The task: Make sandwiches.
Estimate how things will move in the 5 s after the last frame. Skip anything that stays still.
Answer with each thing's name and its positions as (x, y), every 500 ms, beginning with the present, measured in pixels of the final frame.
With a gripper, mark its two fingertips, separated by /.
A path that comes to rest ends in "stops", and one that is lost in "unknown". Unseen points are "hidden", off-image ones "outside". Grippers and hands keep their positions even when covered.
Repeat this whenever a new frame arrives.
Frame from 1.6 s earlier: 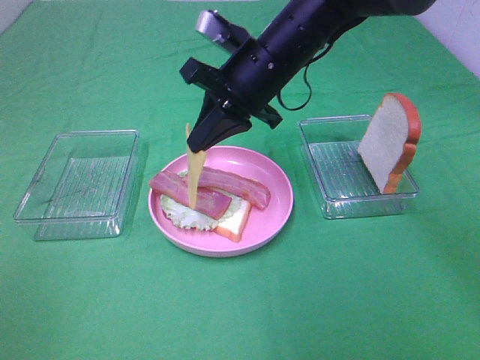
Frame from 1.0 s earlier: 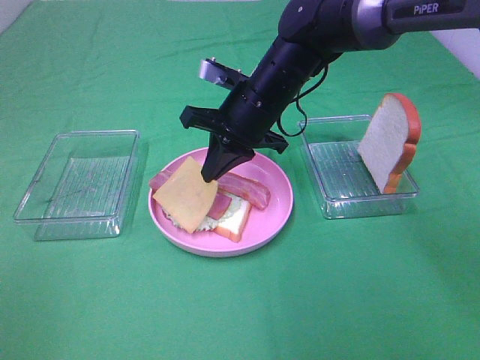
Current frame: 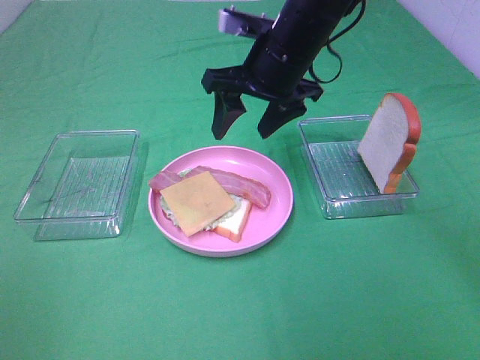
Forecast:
white bread slice: (390, 142) (390, 142) (390, 142) (390, 142) (386, 143) (379, 138) (337, 108) (241, 106) (171, 135) (172, 169) (183, 172)
black robot gripper: (217, 139)/(264, 137) (305, 91)/(359, 85) (361, 76)/(418, 68) (368, 111)/(422, 105) (381, 127)/(410, 122) (383, 124)/(402, 119) (348, 91)/(366, 90) (261, 89)/(278, 100) (191, 123)/(208, 136) (191, 156)/(208, 168) (199, 159)/(216, 171)

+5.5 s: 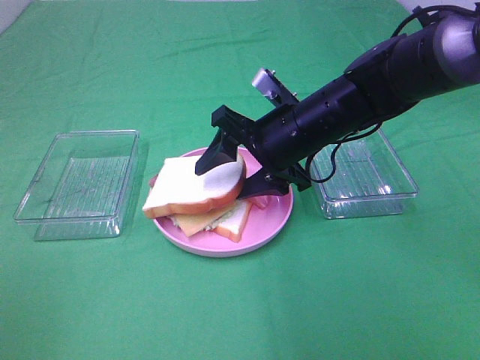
black robot gripper: (197, 172)/(239, 197) (252, 179)/(300, 187) (336, 163)/(394, 155) outside outside outside outside outside outside outside outside

